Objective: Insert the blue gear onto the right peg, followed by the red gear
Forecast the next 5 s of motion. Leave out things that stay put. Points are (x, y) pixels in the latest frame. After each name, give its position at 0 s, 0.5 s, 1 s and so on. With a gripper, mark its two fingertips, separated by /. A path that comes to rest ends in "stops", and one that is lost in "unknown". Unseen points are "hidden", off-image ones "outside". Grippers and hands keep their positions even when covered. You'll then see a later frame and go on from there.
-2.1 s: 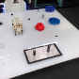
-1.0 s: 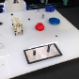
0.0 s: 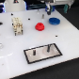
blue gear: (54, 21) (54, 21) (54, 21) (56, 21) (57, 19) (58, 16) (58, 16) (58, 17) (58, 22) (57, 30) (53, 37)
robot gripper: (49, 15)/(66, 13) (47, 20)/(63, 18) (47, 24)/(63, 22) (50, 24)/(61, 22) (51, 22)/(63, 20) (51, 19)/(64, 17) (50, 19)/(65, 17) (50, 21)/(66, 19) (49, 26)/(67, 23) (47, 34)/(66, 31) (44, 42)/(63, 38)

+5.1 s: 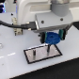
blue gear: (53, 38) (50, 44) (50, 44) (51, 43) (50, 46) (50, 47) (49, 50) (49, 51) (48, 51) stops
robot gripper: (43, 43)/(62, 40) (41, 49)/(59, 46) (41, 48)/(59, 45) (42, 47)/(60, 44) (42, 50)/(59, 47) (41, 51)/(59, 48) (41, 54)/(58, 51) (40, 54)/(60, 51) (40, 48)/(63, 44) (40, 38)/(64, 34) (38, 30)/(59, 26)

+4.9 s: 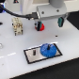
red gear: (40, 27) (40, 27) (40, 27) (40, 27) (40, 27) (40, 27) (41, 26) (43, 22) (46, 22) (50, 26) (54, 30)
robot gripper: (39, 31)/(60, 27) (34, 26)/(54, 23) (32, 28)/(51, 24) (30, 29)/(49, 26) (31, 30)/(48, 27) (32, 30)/(48, 28) (36, 29)/(46, 27) (38, 26)/(48, 24) (40, 25)/(51, 23) (44, 30)/(56, 27) (47, 34)/(60, 31)

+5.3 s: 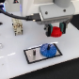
red gear: (56, 32) (56, 40) (53, 44) (53, 44) (52, 40) (50, 43) (50, 44) (51, 43) (50, 45) (49, 48) (50, 48)
robot gripper: (49, 36)/(63, 34) (49, 44)/(63, 41) (46, 48)/(60, 45) (46, 48)/(59, 46) (45, 45)/(59, 42) (43, 47)/(56, 45) (43, 48)/(56, 45) (44, 48)/(58, 45) (43, 49)/(57, 46) (43, 52)/(56, 49) (43, 52)/(57, 49)

